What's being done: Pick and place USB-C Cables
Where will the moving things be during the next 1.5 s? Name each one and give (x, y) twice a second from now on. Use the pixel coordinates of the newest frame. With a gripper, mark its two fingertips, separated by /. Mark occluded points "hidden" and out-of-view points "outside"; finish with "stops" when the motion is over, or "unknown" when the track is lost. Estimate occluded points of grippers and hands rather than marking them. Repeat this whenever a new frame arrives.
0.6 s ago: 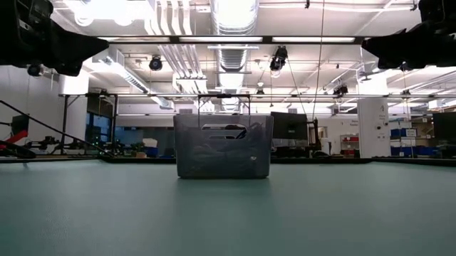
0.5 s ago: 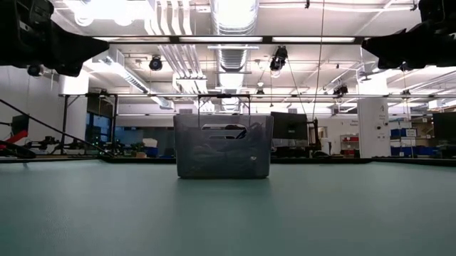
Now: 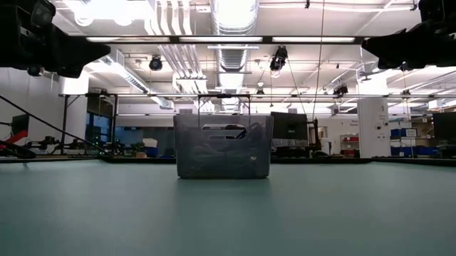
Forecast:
robot's left gripper: (109, 55)/(109, 55) (110, 62)/(110, 62) (111, 70)/(111, 70) (111, 76)/(111, 76)

